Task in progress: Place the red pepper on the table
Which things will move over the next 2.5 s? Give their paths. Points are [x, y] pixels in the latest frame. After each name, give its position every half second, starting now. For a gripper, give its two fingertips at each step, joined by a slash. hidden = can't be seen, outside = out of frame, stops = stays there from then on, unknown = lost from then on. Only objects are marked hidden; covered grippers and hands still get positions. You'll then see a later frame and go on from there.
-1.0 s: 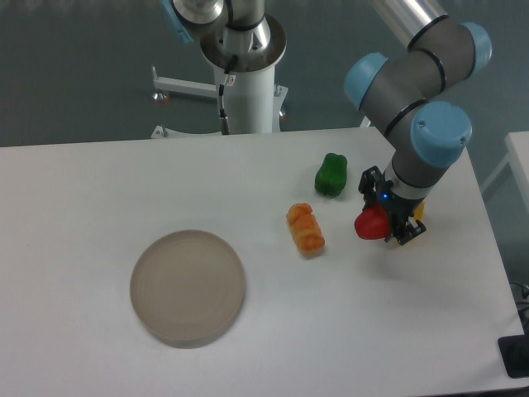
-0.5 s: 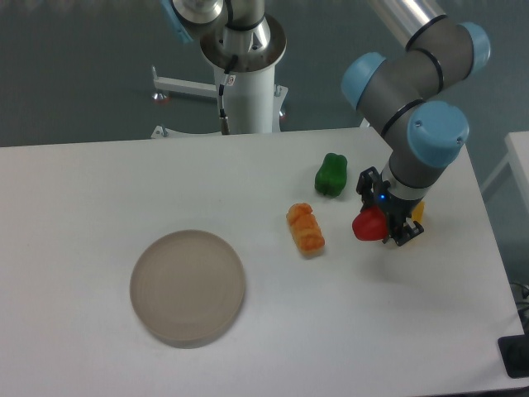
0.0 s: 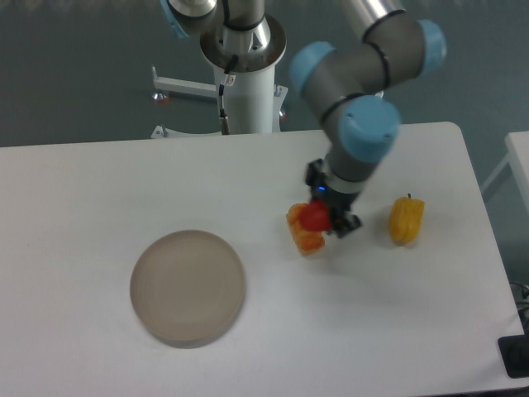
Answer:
red pepper: [317, 216] [241, 184] [226, 185] [229, 178] [232, 172] [234, 166]
black robot gripper: [315, 203]/[333, 231] [239, 174]/[255, 198] [222, 177]/[240, 199] [245, 185]/[265, 211] [268, 193]/[290, 223] [286, 199]/[310, 232]

